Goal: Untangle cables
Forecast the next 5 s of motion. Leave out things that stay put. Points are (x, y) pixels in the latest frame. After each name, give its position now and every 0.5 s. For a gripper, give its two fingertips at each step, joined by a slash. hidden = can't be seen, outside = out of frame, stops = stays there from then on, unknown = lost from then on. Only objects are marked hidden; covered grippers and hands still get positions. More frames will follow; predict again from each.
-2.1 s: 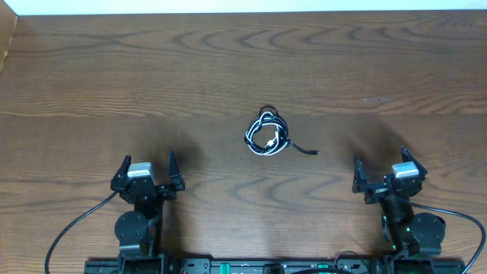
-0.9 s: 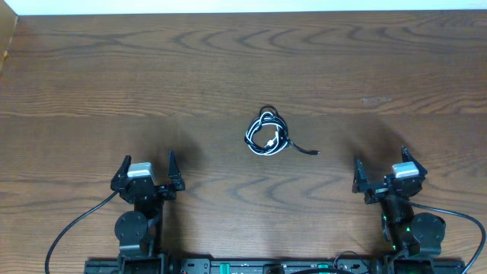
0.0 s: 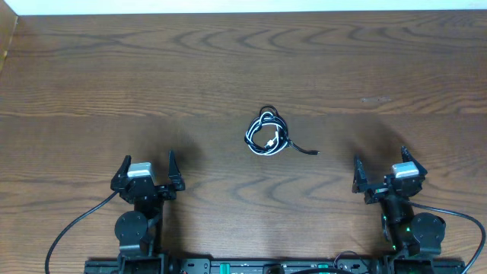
robot's right gripper: (356, 157)/(398, 149) (356, 157)/(398, 149) (356, 157)/(398, 149) (356, 157)/(398, 149) (356, 157)/(398, 149) (356, 157)/(398, 149) (356, 157)/(398, 149) (355, 157)/(397, 148) (353, 156)/(394, 146) (347, 158)/(386, 146) (346, 147)/(385, 135)

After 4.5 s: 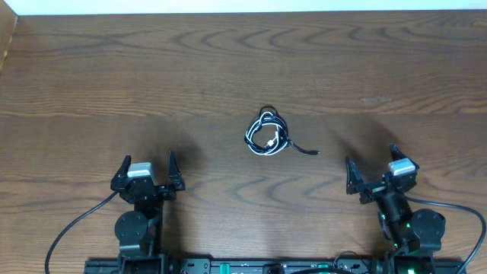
robot's left gripper: (133, 157)/(173, 154) (133, 157)/(173, 154) (133, 157)/(173, 154) (133, 157)/(173, 154) (133, 157)/(173, 154) (133, 157)/(173, 154) (133, 157)/(173, 154) (145, 155)/(184, 157) (156, 130)/(195, 137) (207, 100)/(240, 109) (237, 111)/(257, 114)
robot's right gripper: (347, 158)/(386, 146) (346, 147)/(385, 135) (342, 148)/(380, 135) (341, 133)/(378, 118) (333, 110)/(365, 94) (331, 109)/(361, 94) (330, 112)/(360, 98) (332, 118)/(362, 106) (336, 114)/(366, 106) (337, 86)/(368, 81) (335, 87)/(366, 83)

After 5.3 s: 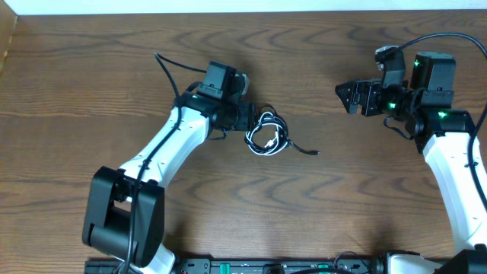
black cable: (273, 132) (273, 132) (273, 132) (273, 132) (273, 132) (274, 130) (276, 119) (272, 106) (263, 92) (259, 90) (258, 91)
white cable: (267, 135) (267, 135) (267, 135) (267, 135) (267, 135) (268, 133) (271, 123) (268, 109) (260, 94) (256, 92) (255, 93)
robot's left gripper: (238, 118)/(257, 119) (237, 122)/(256, 120) (243, 124)/(261, 126) (257, 107)/(274, 111) (261, 112)/(274, 115) (267, 113)/(268, 114) (270, 99)/(271, 99) (275, 68)/(276, 68) (250, 64)/(251, 63) (250, 67)/(251, 66) (250, 68)/(251, 67)
robot's right gripper: (336, 88)/(365, 85) (336, 90)/(364, 86) (336, 90)/(364, 86) (336, 91)/(364, 88) (335, 91)/(363, 88) (334, 91)/(362, 88) (320, 96)/(351, 89) stops

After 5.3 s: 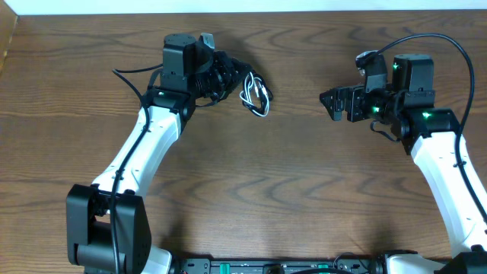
black cable: (257, 91) (257, 91) (250, 97) (243, 98) (235, 97) (228, 101) (222, 108) (218, 112) (218, 111) (217, 111) (226, 116)
white cable: (254, 94) (254, 94) (247, 98) (240, 101) (233, 103) (227, 107) (220, 112) (216, 114) (217, 113) (216, 112) (224, 120)
robot's left gripper: (250, 68)/(250, 67) (250, 68)/(250, 67) (244, 73)/(245, 72) (228, 84)/(229, 84) (233, 77)/(235, 77) (240, 79)/(241, 79) (229, 78)/(230, 77) (211, 88)/(212, 87) (210, 88)/(211, 87) (209, 87)/(210, 86) (226, 97)/(227, 96)

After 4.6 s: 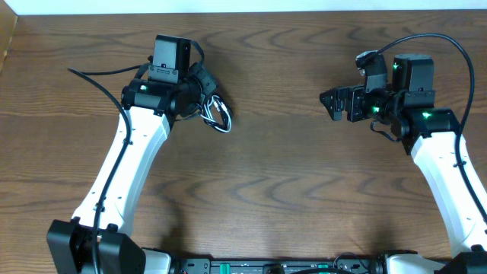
black cable: (217, 110) (228, 118) (259, 122) (263, 109) (268, 98) (279, 102) (287, 110) (279, 121) (278, 124) stops
white cable: (215, 112) (226, 122) (256, 125) (261, 110) (267, 98) (277, 99) (283, 105) (274, 118) stops
robot's left gripper: (209, 87)/(210, 86) (228, 99)/(230, 98) (257, 102)/(258, 102) (265, 80)/(266, 80) (266, 74)/(267, 74) (259, 74)/(260, 74) (233, 91)/(246, 88) (238, 93)/(259, 93) (252, 100)/(266, 99) (264, 102)/(265, 101) (257, 100)/(259, 100)
robot's right gripper: (320, 96)/(352, 90) (321, 96)/(353, 90) (318, 91)/(348, 90) (285, 91)/(301, 86) (269, 98)/(278, 95) (289, 105)/(291, 106) (302, 112)/(304, 113) (286, 121)/(287, 121) stops

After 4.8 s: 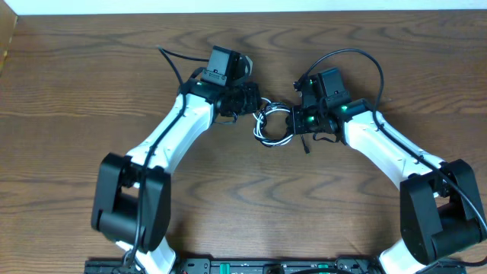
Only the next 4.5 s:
black cable: (278, 126) (281, 124) (284, 123) (279, 126) (277, 127) (277, 127) (276, 125) (279, 125) (282, 128) (290, 121)
white cable: (273, 123) (277, 120) (280, 118) (274, 122) (273, 125) (273, 126) (274, 120) (272, 122) (275, 128) (285, 121)
robot's left gripper: (260, 102)/(261, 101) (253, 106)/(254, 106) (256, 89)/(257, 89) (255, 88)/(268, 89) (257, 95)/(269, 96) (267, 106)/(268, 106) (260, 85)/(261, 85) (252, 75)/(254, 75) (239, 104)/(264, 105) (252, 116)/(275, 125)
robot's right gripper: (288, 121)/(288, 121) (286, 122)/(286, 122) (296, 122)/(296, 122) (289, 124)/(289, 124) (288, 125)/(288, 125) (288, 124)/(288, 124) (288, 124)/(288, 124) (290, 126)/(291, 126) (291, 126)/(291, 126) (300, 119)/(300, 119)

